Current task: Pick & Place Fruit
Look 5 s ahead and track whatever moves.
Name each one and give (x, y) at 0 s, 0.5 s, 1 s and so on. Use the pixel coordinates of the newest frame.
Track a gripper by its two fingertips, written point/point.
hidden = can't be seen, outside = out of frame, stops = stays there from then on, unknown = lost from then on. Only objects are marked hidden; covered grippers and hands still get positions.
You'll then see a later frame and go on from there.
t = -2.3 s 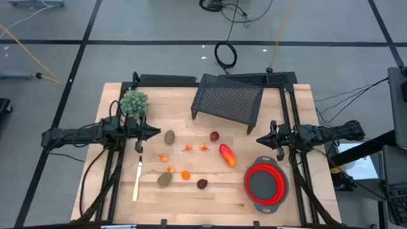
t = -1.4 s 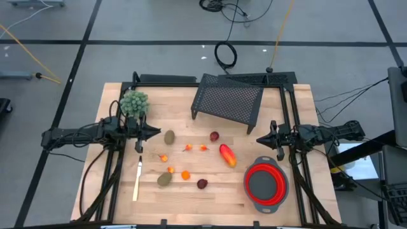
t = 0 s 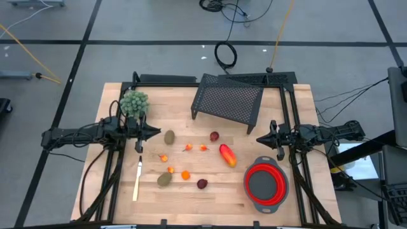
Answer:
robot's right gripper: (256, 140)/(256, 140) (257, 140)/(257, 140) (259, 142)/(259, 142) (272, 157)/(272, 157) (291, 169)/(291, 169) (292, 183)/(292, 183) (296, 185)/(296, 184) (294, 185)/(298, 182) (286, 180)/(294, 174) (284, 187)/(291, 182) (282, 188)/(288, 184)

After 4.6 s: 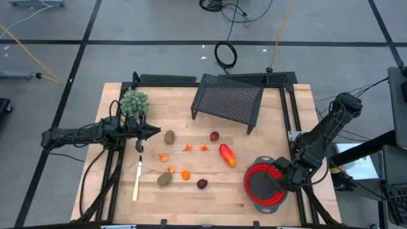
red and gray colander: (266, 184) (268, 186) (266, 191) (256, 189) (244, 177) (234, 153) (229, 126) (233, 110) (237, 94) (239, 88) (240, 87)
robot's left gripper: (161, 130)/(161, 131) (161, 130)/(161, 131) (161, 130)/(161, 131) (161, 130)/(161, 131) (159, 127)/(159, 128) (157, 125)/(156, 125) (153, 115)/(153, 116) (161, 108)/(161, 108) (190, 105)/(190, 106) (206, 95)/(207, 96) (216, 94)/(217, 96)
robot's right gripper: (282, 188)/(290, 183) (282, 187)/(288, 184) (283, 185)/(284, 185) (264, 183)/(264, 183) (252, 165)/(252, 165) (244, 142)/(244, 142) (242, 118)/(242, 118) (246, 101)/(246, 101) (250, 95)/(250, 95) (254, 91)/(254, 91) (254, 90)/(254, 90)

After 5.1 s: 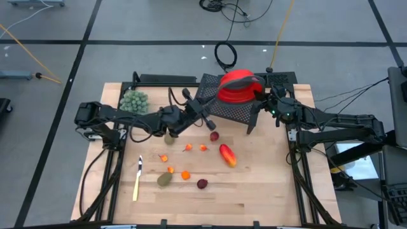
red and gray colander: (240, 87) (240, 85) (233, 88) (228, 92) (228, 91) (227, 94) (226, 95) (225, 95) (221, 93) (215, 93) (211, 90)
robot's left gripper: (217, 95)/(218, 97) (212, 88)/(220, 97) (212, 85)/(220, 95) (210, 85)/(217, 92) (213, 87)/(213, 87) (212, 87)/(212, 87) (209, 83)/(209, 83) (210, 82)/(211, 82) (209, 84)/(209, 84) (204, 87)/(204, 87) (198, 82)/(198, 82)
robot's right gripper: (254, 90)/(254, 90) (254, 89)/(254, 89) (246, 92)/(246, 92) (241, 94)/(241, 94) (239, 95)/(240, 95) (236, 99)/(240, 96) (243, 96)/(247, 92) (251, 98)/(253, 95) (254, 113)/(254, 113) (256, 132)/(256, 132) (260, 131)/(260, 131)

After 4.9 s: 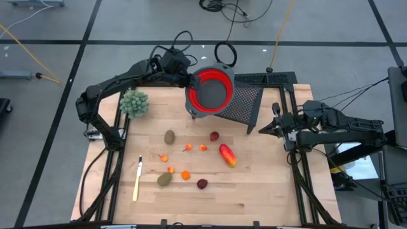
robot's left gripper: (198, 82)/(198, 82) (200, 83)/(200, 83) (204, 82)/(204, 82) (206, 83)/(206, 83) (205, 81)/(205, 81) (207, 83)/(207, 83) (207, 84)/(207, 84) (206, 83)/(206, 83) (205, 83)/(208, 84) (201, 79)/(208, 82) (189, 68)/(196, 72)

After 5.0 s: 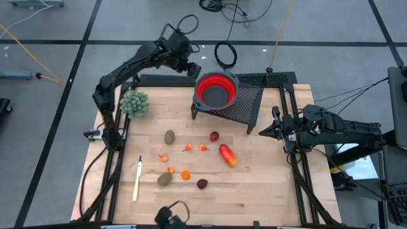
robot's left gripper: (189, 68)/(196, 72) (177, 88)/(181, 92) (187, 95)/(188, 95) (195, 106)/(195, 106) (185, 114)/(186, 114) (166, 117)/(166, 117) (155, 124)/(155, 124) (148, 128)/(148, 128) (142, 132)/(142, 132) stops
robot's right gripper: (259, 134)/(259, 134) (259, 134)/(259, 134) (259, 134)/(259, 134) (257, 133)/(257, 133) (250, 132)/(250, 132) (239, 134)/(239, 134) (226, 141)/(226, 141) (217, 153)/(217, 153) (220, 162)/(220, 162) (226, 161)/(227, 159) (228, 160)/(232, 153)

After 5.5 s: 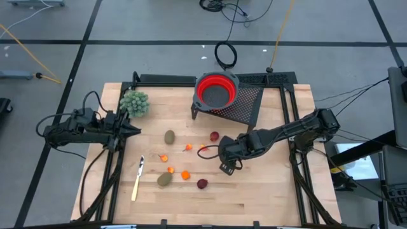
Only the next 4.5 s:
robot's right gripper: (226, 161)/(231, 153) (222, 162)/(230, 150) (219, 162)/(228, 149) (211, 163)/(219, 150) (220, 165)/(231, 154) (226, 159)/(238, 149) (224, 159)/(236, 150) (223, 163)/(233, 153) stops

